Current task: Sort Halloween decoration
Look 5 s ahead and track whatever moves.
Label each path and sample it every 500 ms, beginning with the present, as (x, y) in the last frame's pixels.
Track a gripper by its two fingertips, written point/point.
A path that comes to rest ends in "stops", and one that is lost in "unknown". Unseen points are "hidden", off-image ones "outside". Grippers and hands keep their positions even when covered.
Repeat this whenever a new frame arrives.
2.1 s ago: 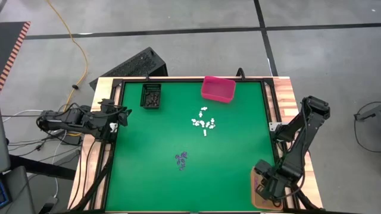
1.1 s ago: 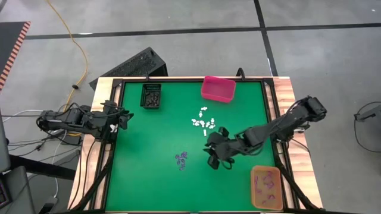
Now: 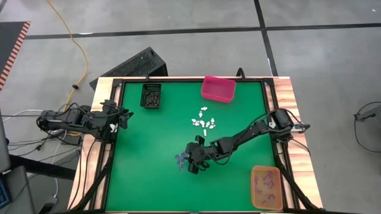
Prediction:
purple bat decoration: (184, 155) (184, 155) (184, 155) (184, 155) (185, 156) (187, 155) hidden hidden hidden (258, 186) (258, 186)
robot's right gripper: (184, 159)/(186, 153) (184, 159)/(186, 153) (182, 159)/(184, 153) (184, 159)/(185, 155) (185, 157)/(186, 157) (191, 157)/(191, 157) (246, 178)/(246, 178) (268, 183)/(269, 183) (263, 185)/(265, 183) (223, 172)/(225, 168) (190, 157)/(190, 152)

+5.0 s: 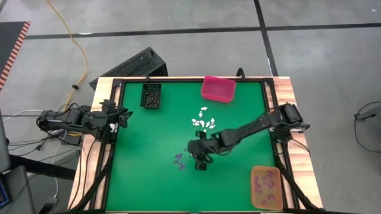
purple bat decoration: (185, 149) hidden hidden hidden hidden hidden hidden hidden hidden (264, 191) (264, 191)
robot's right gripper: (190, 157)/(190, 152) (184, 152)/(183, 147) (187, 150)/(186, 147) (187, 148)/(187, 148) (204, 155)/(204, 155) (251, 182)/(251, 182) (269, 192)/(269, 192) (268, 190)/(269, 188) (238, 177)/(239, 174) (196, 154)/(196, 150) (180, 160)/(179, 153)

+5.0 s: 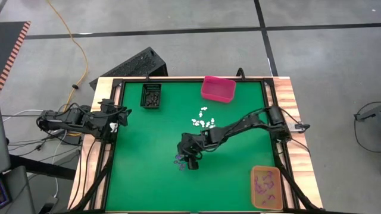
purple bat decoration: (180, 156) (180, 156) hidden hidden hidden hidden hidden hidden (267, 186) stops
robot's right gripper: (180, 160)/(179, 153) (183, 160)/(182, 154) (183, 157)/(182, 155) (183, 157)/(183, 156) (216, 173)/(216, 173) (255, 188)/(255, 188) (270, 188)/(270, 187) (267, 183)/(269, 181) (255, 188)/(258, 184) (208, 162)/(210, 157) (189, 165)/(189, 159)

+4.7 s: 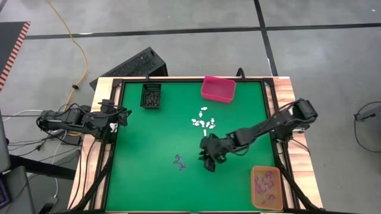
robot's right gripper: (199, 160)/(200, 155) (184, 167)/(185, 161) (182, 168)/(183, 163) (185, 166)/(185, 164) (185, 166)/(185, 166) (205, 169)/(205, 169) (257, 182)/(257, 182) (269, 192)/(269, 192) (266, 190)/(266, 190) (267, 182)/(269, 180) (259, 182)/(262, 179)

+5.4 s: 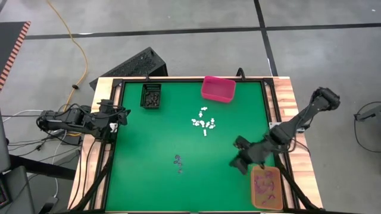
robot's right gripper: (230, 167)/(232, 164) (198, 153)/(199, 149) (179, 159)/(180, 152) (176, 157)/(176, 151) (177, 157)/(177, 151) (176, 158)/(176, 152) (174, 160)/(174, 154) (175, 158)/(175, 154) (176, 155)/(176, 154) (185, 148)/(185, 147) (238, 171)/(238, 170)

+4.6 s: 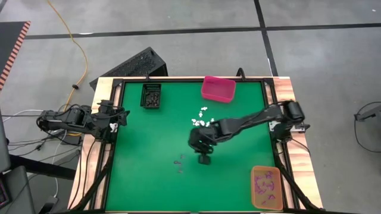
robot's right gripper: (194, 152)/(194, 151) (247, 177)/(247, 176) (265, 195)/(265, 194) (268, 190)/(273, 185) (223, 170)/(226, 165) (193, 155)/(195, 149) (182, 160)/(181, 154) stops

